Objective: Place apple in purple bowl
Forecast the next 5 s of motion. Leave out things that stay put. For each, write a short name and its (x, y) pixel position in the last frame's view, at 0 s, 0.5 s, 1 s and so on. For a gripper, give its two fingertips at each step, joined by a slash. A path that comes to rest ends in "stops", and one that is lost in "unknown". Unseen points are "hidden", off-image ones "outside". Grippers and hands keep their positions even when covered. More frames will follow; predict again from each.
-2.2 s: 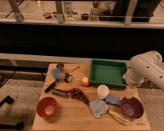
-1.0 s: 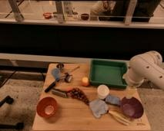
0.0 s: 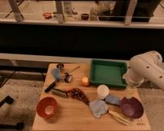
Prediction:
robot's right gripper: (128, 96)/(123, 77) (128, 96)/(123, 77) (128, 96)/(123, 78) (124, 96)/(119, 77) (119, 95)/(115, 76) (115, 93)/(111, 75) (111, 91)/(107, 73) (108, 89)/(104, 72) (103, 89)/(98, 72) (99, 88)/(94, 71) (97, 86)/(91, 70)

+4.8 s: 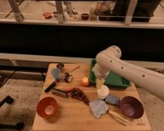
robot's right gripper: (98, 87)/(92, 70) (96, 85)/(90, 69) (94, 84)/(89, 68) (92, 84)/(87, 68) (92, 85)/(86, 70) (90, 86)/(85, 71) (89, 87)/(84, 72) (88, 87)/(83, 73) (88, 87)/(83, 73) (87, 88)/(82, 74) (87, 88)/(82, 75)

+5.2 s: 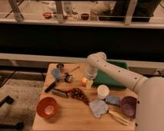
robot's right gripper: (87, 88)/(83, 75) (87, 89)/(83, 76) (89, 88)/(85, 75) (91, 87)/(88, 74) (91, 87)/(88, 74) (87, 89)/(84, 75) (87, 89)/(83, 75) stops

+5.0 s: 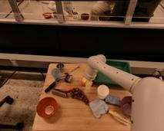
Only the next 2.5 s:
robot's right gripper: (86, 89)/(83, 76) (84, 86)/(83, 80) (84, 83)/(84, 82) (84, 82)/(83, 81) (84, 80)/(84, 79) (85, 80)/(85, 79)

